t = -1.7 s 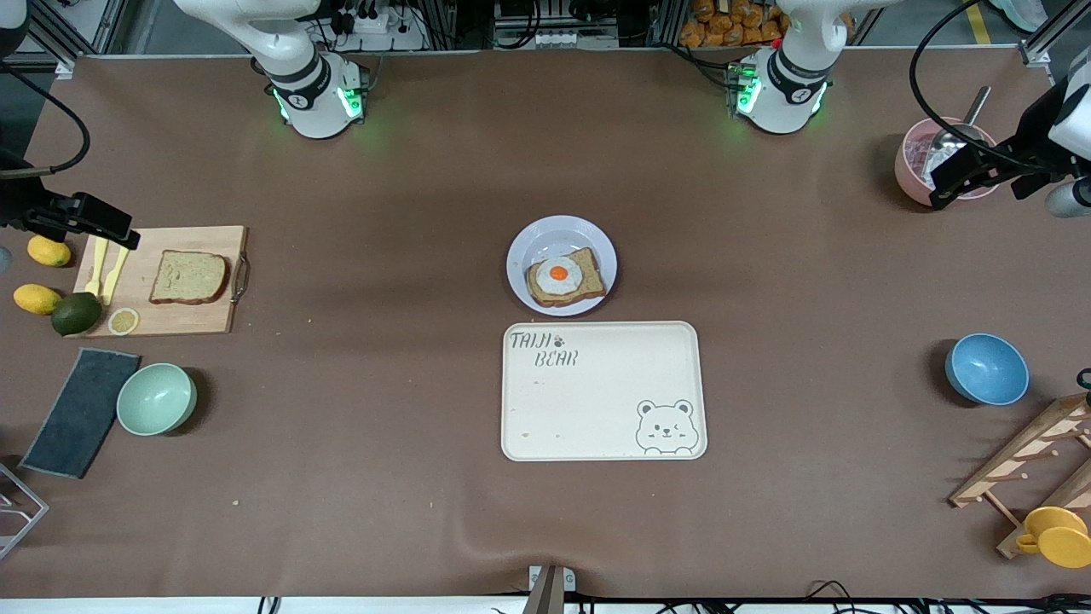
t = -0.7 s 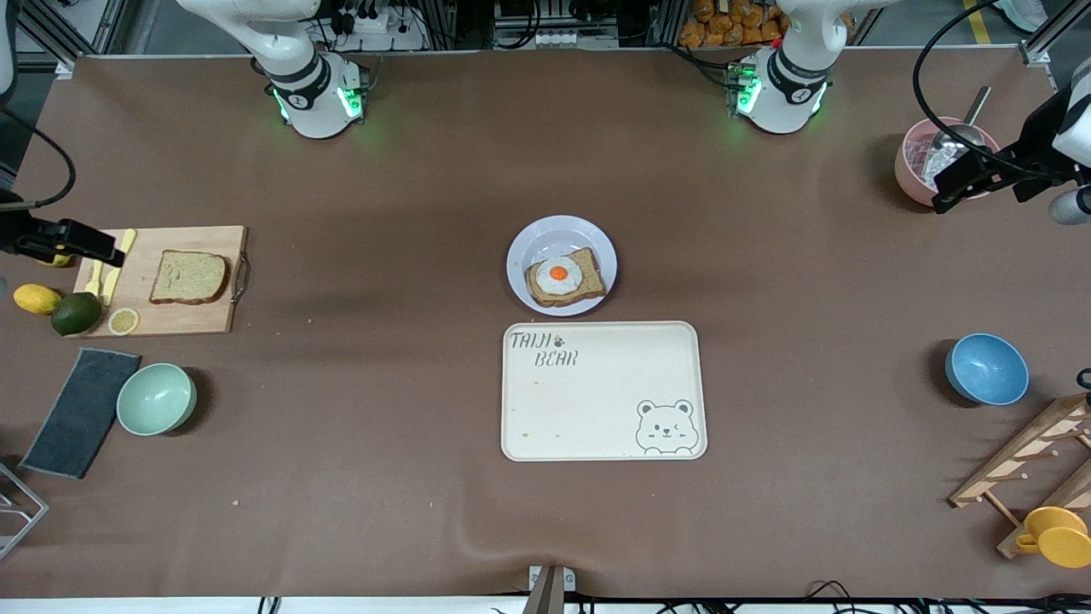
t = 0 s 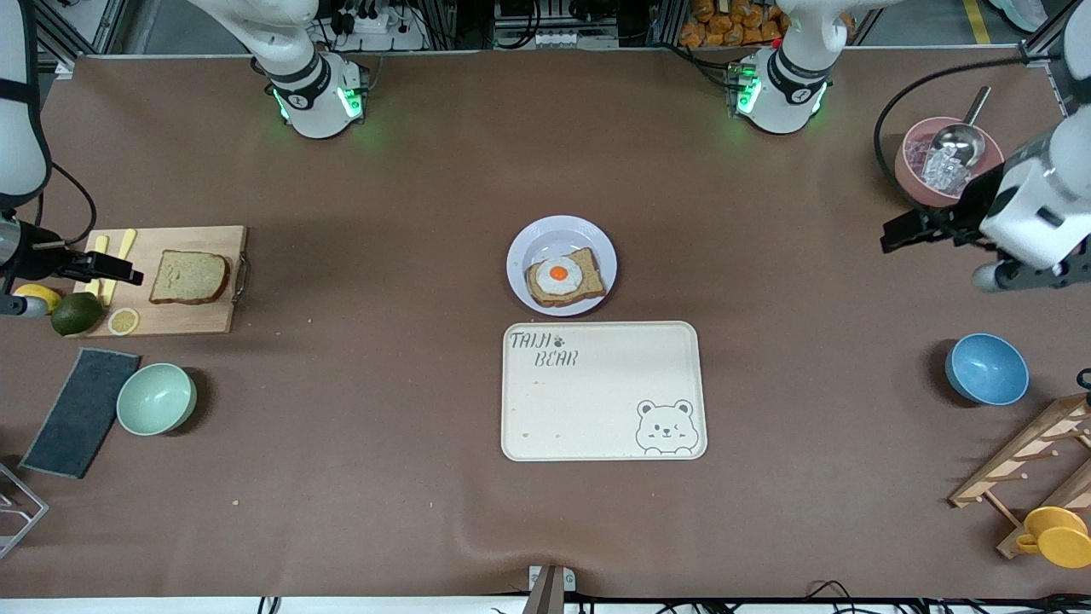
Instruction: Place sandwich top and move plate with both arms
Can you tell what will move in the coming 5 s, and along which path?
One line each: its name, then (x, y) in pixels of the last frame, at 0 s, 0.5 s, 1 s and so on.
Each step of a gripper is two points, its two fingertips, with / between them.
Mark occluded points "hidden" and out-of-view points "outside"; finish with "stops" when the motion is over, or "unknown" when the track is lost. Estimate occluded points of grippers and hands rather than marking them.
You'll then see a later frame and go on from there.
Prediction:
plain bread slice: (189, 276) (189, 276) (189, 276) (189, 276) (189, 276) (189, 276) (194, 280) (216, 282) (289, 283) (381, 279) (464, 276)
robot's left gripper: (888, 244)/(953, 237) (834, 269)/(889, 266) (777, 275)/(825, 276) (753, 269)/(788, 272) (715, 279)/(743, 284) (706, 278)/(729, 282) (737, 272)/(754, 281) (722, 264)/(733, 277) (698, 263)/(707, 275) (688, 255)/(696, 267) (688, 251)/(694, 264)
robot's right gripper: (91, 277)/(138, 279) (108, 282)/(147, 279) (125, 288)/(156, 284) (137, 284)/(160, 280) (148, 282)/(166, 278) (159, 282)/(164, 280) (166, 285)/(168, 284) (173, 282)/(175, 281) (253, 292)/(256, 291) (356, 291)/(358, 290) (429, 285)/(432, 284)

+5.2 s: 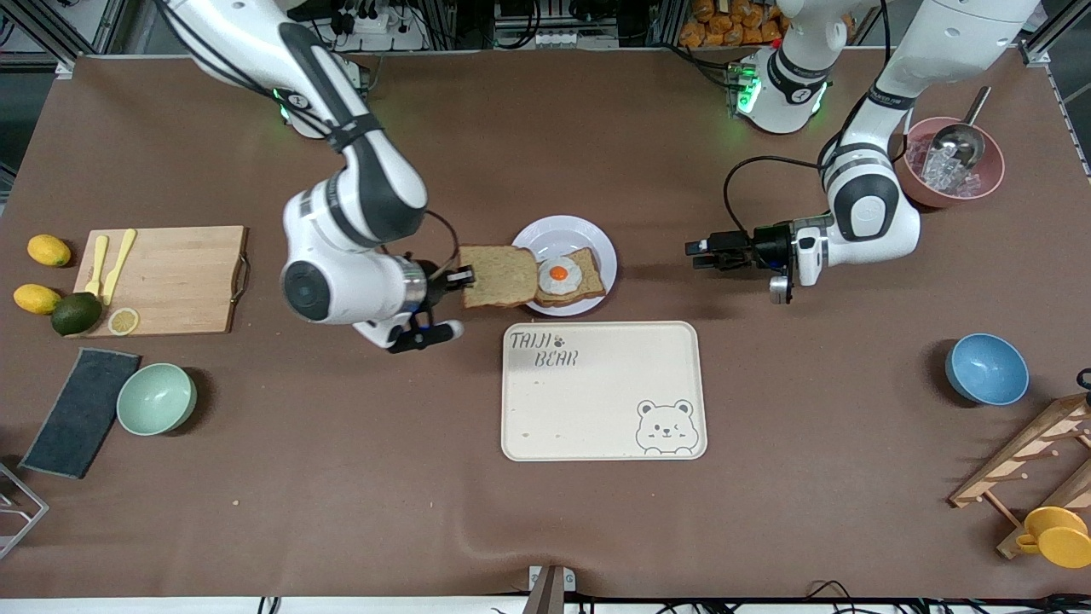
plain bread slice: (498, 276) (554, 275) stops
robot's left gripper: (686, 251)/(693, 263) (684, 250)/(691, 263) (682, 249)/(689, 262) (672, 251)/(677, 262) (642, 253)/(650, 262) (627, 251)/(634, 261) (611, 258)/(619, 266) (607, 258)/(613, 265) stops
robot's right gripper: (466, 281)/(469, 281) (527, 278)/(530, 277) (531, 275)/(539, 273) (512, 281)/(550, 272) (436, 303)/(479, 299) (294, 332)/(342, 328) (168, 328)/(215, 317) (100, 262)/(159, 259) (66, 232)/(130, 231) (57, 231)/(123, 230) (49, 231)/(117, 229)

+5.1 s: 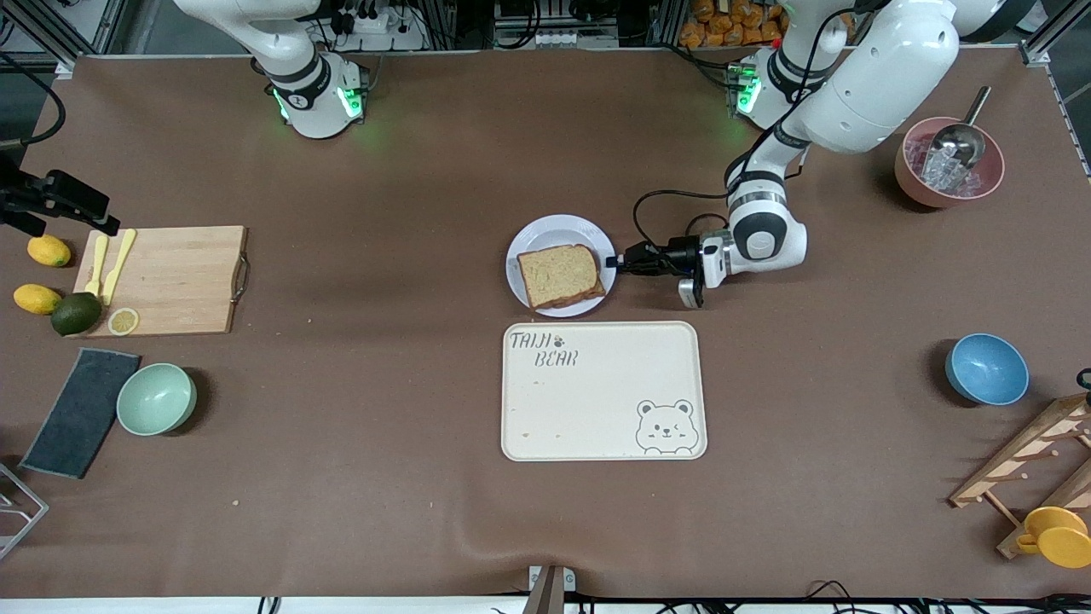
plain bread slice: (559, 276) (550, 282) (535, 283) (536, 297) (563, 328) (599, 362) (624, 385) stops
white round plate: (561, 264) (553, 268) (538, 270) (537, 283) (560, 312) (595, 345) (619, 366) stops
egg-topped bread slice: (564, 280) (555, 283) (541, 286) (542, 299) (568, 329) (603, 362) (628, 383) stops
robot's left gripper: (607, 263)/(607, 264) (599, 266)/(599, 266) (583, 266)/(584, 266) (587, 278)/(588, 279) (607, 301)/(607, 302) (640, 337)/(640, 337) (667, 347)/(667, 348) (670, 347)/(670, 347) (666, 346)/(667, 349) (684, 349)/(685, 351) (734, 345)/(734, 346)

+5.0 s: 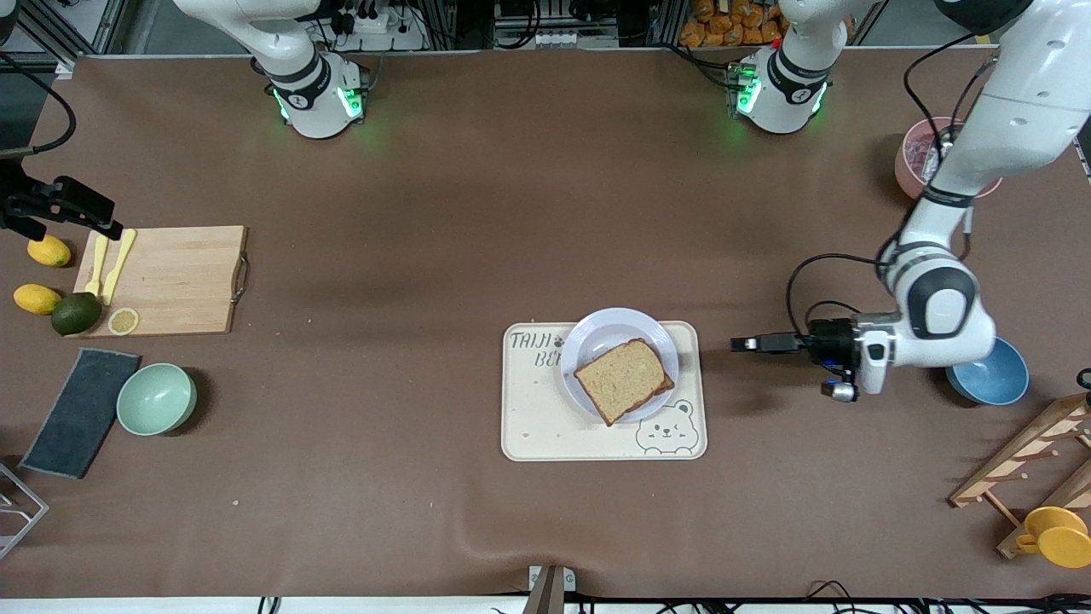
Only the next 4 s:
robot's left gripper: (731, 345)/(730, 346) (797, 361)/(803, 361) (868, 352)/(889, 355) (934, 311)/(1005, 316) (968, 289)/(1055, 290) (975, 258)/(1061, 254) (955, 226)/(1037, 220) (940, 211)/(1015, 205) (929, 209)/(1002, 202)

